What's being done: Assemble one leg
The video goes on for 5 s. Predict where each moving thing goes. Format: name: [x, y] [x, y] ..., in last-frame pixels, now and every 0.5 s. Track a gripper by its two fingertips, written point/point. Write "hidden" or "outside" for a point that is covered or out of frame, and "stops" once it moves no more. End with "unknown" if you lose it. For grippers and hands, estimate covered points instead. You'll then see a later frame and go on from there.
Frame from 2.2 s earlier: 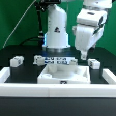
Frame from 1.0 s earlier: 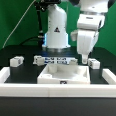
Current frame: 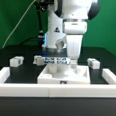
white square tabletop: [66, 75] [66, 75] [65, 75] [64, 75] [64, 76] [68, 76] [72, 77] [77, 78] [83, 78] [87, 78] [87, 78]
gripper: [75, 67]/[75, 63] [72, 74]/[73, 68] [72, 73]/[73, 70] [72, 72]/[72, 71] [72, 72]/[72, 71] [74, 71]/[73, 71] [73, 72]/[73, 71] [82, 73]/[81, 72] [86, 74]/[85, 72] [87, 76]/[84, 70] [87, 76]/[84, 69]

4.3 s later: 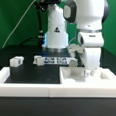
gripper: [87, 75]/[84, 70] [87, 76]/[84, 70] [88, 66]/[86, 61] [86, 66]/[87, 61] [87, 64]/[98, 61] [90, 63]/[106, 62] [90, 65]/[105, 64] [89, 64]/[104, 63] [89, 64]/[104, 63] [88, 66]/[102, 65] [91, 65]/[100, 65]

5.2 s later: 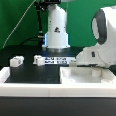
white table leg with tags: hidden hidden [94, 51] [94, 50] [95, 48] [98, 47] [99, 48] [98, 51] [104, 60] [111, 67] [111, 66]
gripper: [92, 65]/[99, 65] [92, 65]/[99, 64] [91, 48]/[98, 47] [93, 51]/[100, 51] [93, 47]/[101, 46] [96, 40]/[104, 39] [94, 45]/[102, 44] [94, 44]/[102, 44] [101, 55]/[110, 54] [110, 63]/outside [108, 58]/outside

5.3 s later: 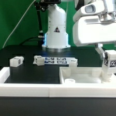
white table leg with tags: [109, 64] [108, 69] [108, 71] stops
gripper: [106, 59]/[114, 58] [105, 63]/[114, 62] [104, 65]/[113, 65] [99, 66]/outside [98, 64]/outside [101, 66]/outside [100, 64]/outside [96, 68]/[115, 64] [102, 67]/[114, 64] [104, 67]/[113, 65] [103, 66]/[114, 66]

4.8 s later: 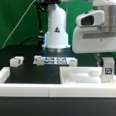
gripper: [103, 66]/[114, 66] [104, 65]/[113, 67] [105, 64]/[111, 67] [102, 64]/outside [100, 66]/outside [98, 68]/outside [103, 69]/[114, 68] [104, 68]/[113, 68] [103, 68]/[113, 69] [107, 67]/[114, 70] [108, 66]/[114, 70]

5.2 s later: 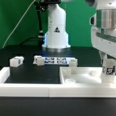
gripper: [107, 66]/[115, 71] [101, 66]/outside [99, 67]/outside [100, 67]/outside [104, 68]/[114, 68] [104, 67]/[114, 69] [106, 67]/[112, 70] [108, 67]/[110, 70] [107, 65]/[112, 72] [102, 64]/outside [99, 65]/outside

